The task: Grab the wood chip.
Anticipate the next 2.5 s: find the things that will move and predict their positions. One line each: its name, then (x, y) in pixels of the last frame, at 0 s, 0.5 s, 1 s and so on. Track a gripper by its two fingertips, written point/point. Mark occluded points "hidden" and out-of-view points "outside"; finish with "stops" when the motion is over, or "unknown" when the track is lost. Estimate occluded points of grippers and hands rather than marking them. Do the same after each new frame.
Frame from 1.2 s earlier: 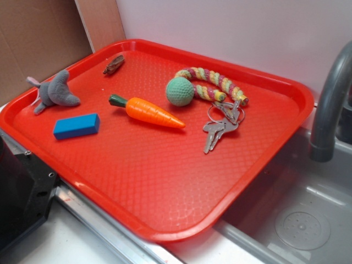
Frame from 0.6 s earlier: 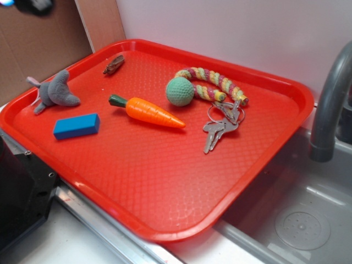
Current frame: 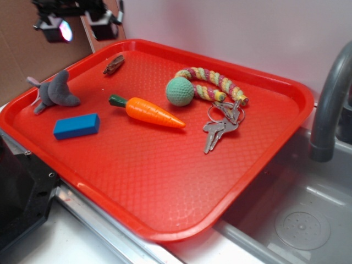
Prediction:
brown wood chip: (114, 65) (114, 65) (118, 64) (120, 64) (102, 42) (80, 15)
robot's right gripper: (65, 39)/(103, 36) (89, 60)/(122, 62) (105, 66)/(137, 68) (116, 70)/(134, 69) (102, 61)/(119, 60) (84, 23)/(103, 23)

